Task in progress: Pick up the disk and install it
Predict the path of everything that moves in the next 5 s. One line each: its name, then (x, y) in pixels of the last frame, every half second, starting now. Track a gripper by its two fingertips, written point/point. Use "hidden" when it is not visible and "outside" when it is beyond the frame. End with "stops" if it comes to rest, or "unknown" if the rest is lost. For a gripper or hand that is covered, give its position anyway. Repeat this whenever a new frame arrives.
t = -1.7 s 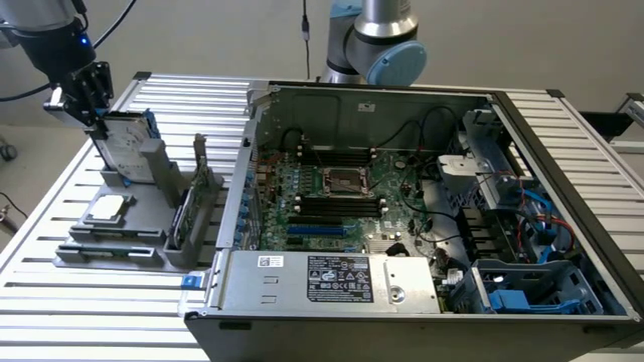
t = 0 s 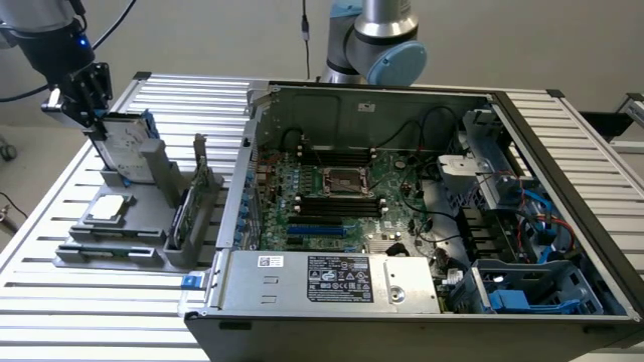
hard drive in blue caddy: (134, 151) (134, 151) (134, 151) (134, 151) (134, 150) (133, 149) (132, 147) (131, 146) (129, 143) (128, 139) (126, 135)
gripper: (109, 133)/(103, 142) (109, 133)/(103, 142) (109, 133)/(103, 142) (109, 133)/(103, 142) (109, 132)/(103, 141) (109, 131)/(103, 140) (108, 129)/(102, 138) (108, 128)/(102, 137) (107, 125)/(100, 134) (105, 122)/(99, 131) (103, 118)/(97, 127)

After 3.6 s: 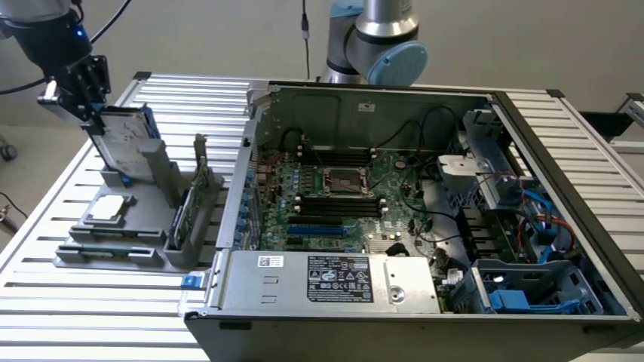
hard drive in blue caddy: (131, 146) (129, 142) (127, 138) (125, 134) (123, 130) (121, 124) (120, 116) (120, 107) (124, 95) (131, 85) (143, 75)
gripper: (107, 127)/(101, 136) (106, 125)/(100, 134) (105, 121)/(98, 130) (103, 117)/(96, 126) (100, 112)/(94, 120) (98, 105)/(91, 114) (95, 99)/(88, 107) (94, 88)/(86, 97) (97, 76)/(89, 84) (105, 64)/(97, 72) (115, 51)/(108, 60)

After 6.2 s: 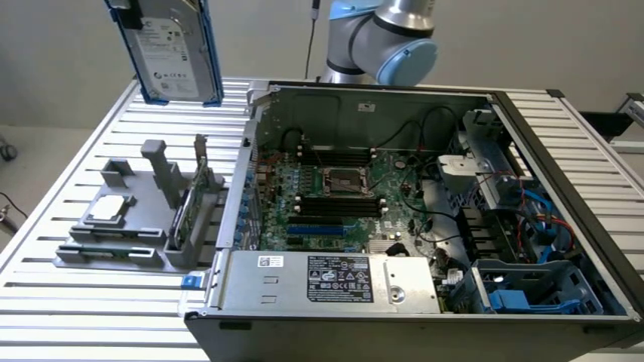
hard drive in blue caddy: (171, 52) (185, 53) (198, 53) (210, 54) (221, 55) (231, 57) (242, 59) (254, 61) (269, 64) (283, 67) (297, 70)
gripper: (145, 26)/(138, 34) (160, 25)/(154, 33) (172, 26)/(166, 34) (183, 28)/(177, 37) (193, 30)/(187, 39) (203, 33)/(199, 42) (215, 36)/(211, 46) (228, 39)/(224, 49) (242, 42)/(238, 52) (256, 45)/(253, 56) (270, 48)/(267, 59)

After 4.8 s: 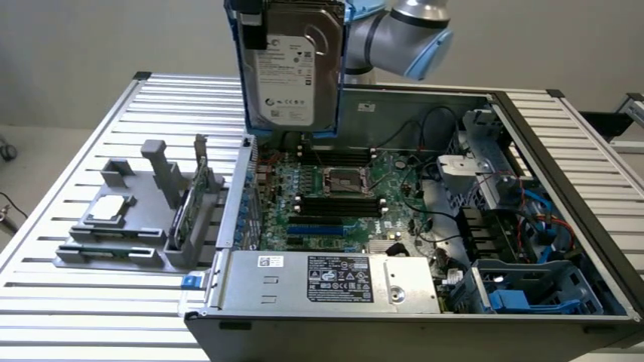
hard drive in blue caddy: (291, 68) (306, 72) (322, 77) (338, 82) (354, 88) (371, 93) (387, 99) (405, 106) (423, 114) (439, 122) (456, 131)
gripper: (264, 47)/(261, 58) (278, 50)/(276, 62) (293, 54)/(292, 66) (309, 58)/(308, 71) (325, 63)/(325, 76) (341, 69)/(342, 82) (356, 75)/(358, 89) (371, 82)/(374, 97) (386, 90)/(390, 105) (402, 98)/(407, 114) (418, 107)/(424, 124)

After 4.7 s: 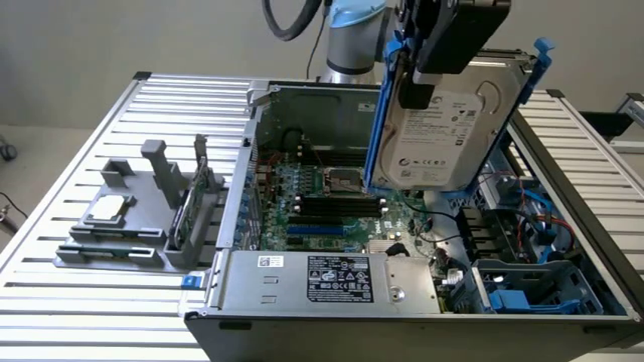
hard drive in blue caddy: (446, 126) (463, 134) (480, 143) (498, 152) (516, 160) (534, 169) (551, 177) (563, 183) (574, 188) (578, 192) (580, 195)
gripper: (408, 101)/(413, 118) (425, 110)/(431, 128) (442, 119)/(450, 138) (460, 129)/(469, 149) (480, 139)/(490, 160) (504, 145)/(515, 167) (527, 150)/(540, 172) (540, 155)/(553, 177) (553, 161)/(568, 183) (558, 169)/(572, 190) (563, 176)/(578, 198)

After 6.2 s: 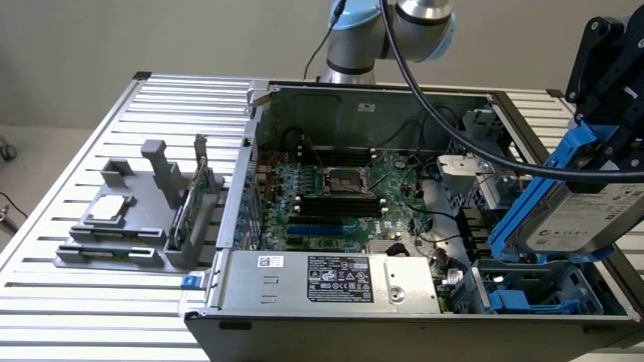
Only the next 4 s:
hard drive in blue caddy: (585, 203) (585, 203) (585, 203) (584, 204) (583, 207) (581, 211) (579, 216) (577, 220) (575, 224)
gripper: (563, 176)/(577, 198) (563, 176)/(577, 198) (563, 176)/(577, 198) (563, 176)/(577, 198) (561, 181)/(575, 203) (559, 188)/(574, 210) (559, 189)/(573, 211) (558, 193)/(571, 215) (556, 197)/(569, 220)

